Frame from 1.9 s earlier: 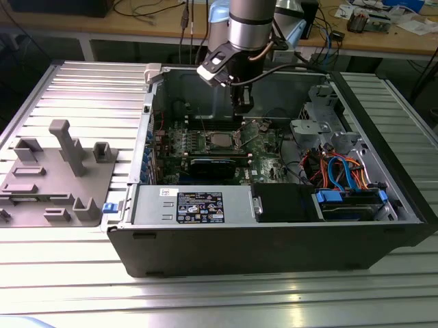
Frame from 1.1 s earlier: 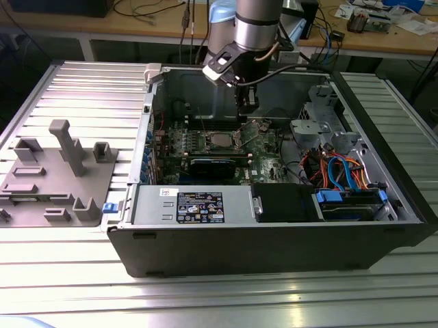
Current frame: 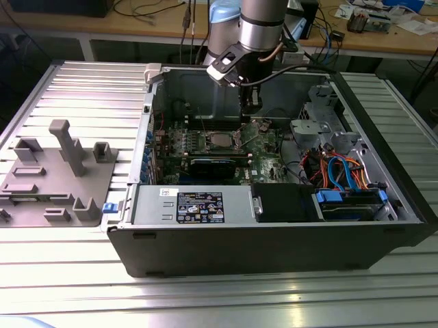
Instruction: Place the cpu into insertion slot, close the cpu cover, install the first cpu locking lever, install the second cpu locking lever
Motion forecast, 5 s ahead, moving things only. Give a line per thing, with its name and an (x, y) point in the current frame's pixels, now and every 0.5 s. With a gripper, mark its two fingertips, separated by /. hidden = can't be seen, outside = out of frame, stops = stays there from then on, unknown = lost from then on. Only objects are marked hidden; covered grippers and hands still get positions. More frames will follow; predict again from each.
black robot gripper: (245, 122)/(245, 120) (245, 122)/(245, 120) (246, 122)/(246, 120) (248, 123)/(248, 121) (251, 123)/(251, 121) (255, 124)/(255, 122) (260, 125)/(260, 122) (262, 125)/(262, 123) (264, 125)/(264, 123) stops

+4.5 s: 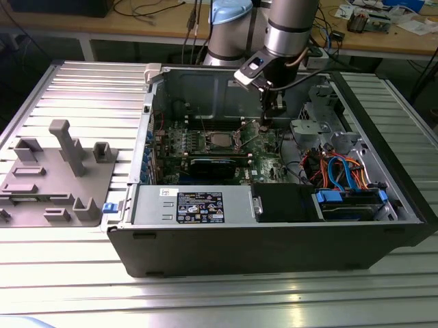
black robot gripper: (266, 126)/(266, 124) (266, 127)/(266, 125) (266, 128)/(266, 126) (265, 128)/(265, 126) (264, 128)/(264, 126) (263, 128)/(263, 126) (261, 128)/(261, 126) (259, 128)/(259, 126) (257, 128)/(257, 126) (256, 128)/(256, 126) (254, 128)/(254, 126)

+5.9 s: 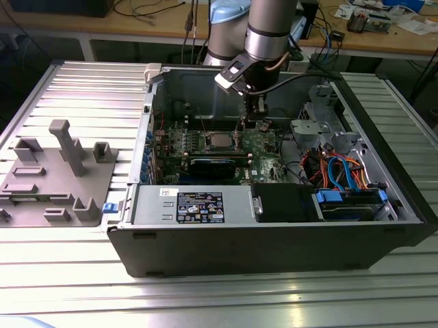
metal CPU socket cover: (239, 131) (239, 131) (238, 131) (238, 131) (238, 131) (228, 136) (222, 140) stops
black robot gripper: (250, 128)/(250, 126) (249, 128)/(249, 126) (249, 128)/(249, 126) (248, 128)/(248, 126) (248, 128)/(248, 126) (247, 128)/(247, 126) (246, 128)/(246, 126) (243, 128)/(243, 126) (239, 129)/(239, 127) (234, 130)/(234, 128) (229, 131)/(229, 129)

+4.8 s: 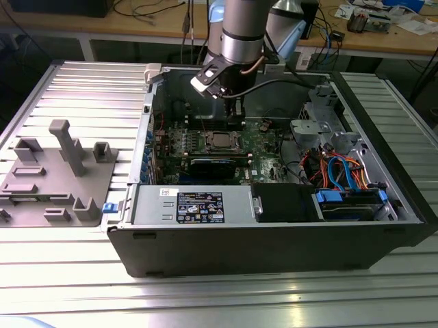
black robot gripper: (231, 131)/(231, 128) (226, 133)/(226, 131) (221, 135)/(221, 133) (217, 138)/(217, 136) (214, 140)/(214, 138) (213, 141)/(213, 139) (213, 142)/(213, 140) (215, 143)/(215, 141) (218, 142)/(218, 140) (221, 142)/(221, 140) (223, 141)/(223, 139)

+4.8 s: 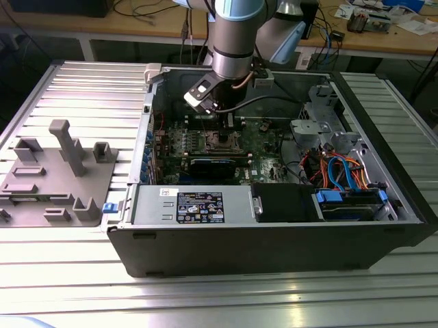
black robot gripper: (223, 141)/(223, 139) (223, 140)/(223, 138) (223, 139)/(223, 137) (224, 137)/(224, 135) (224, 136)/(224, 134) (224, 132)/(224, 130) (225, 127)/(225, 125) stops

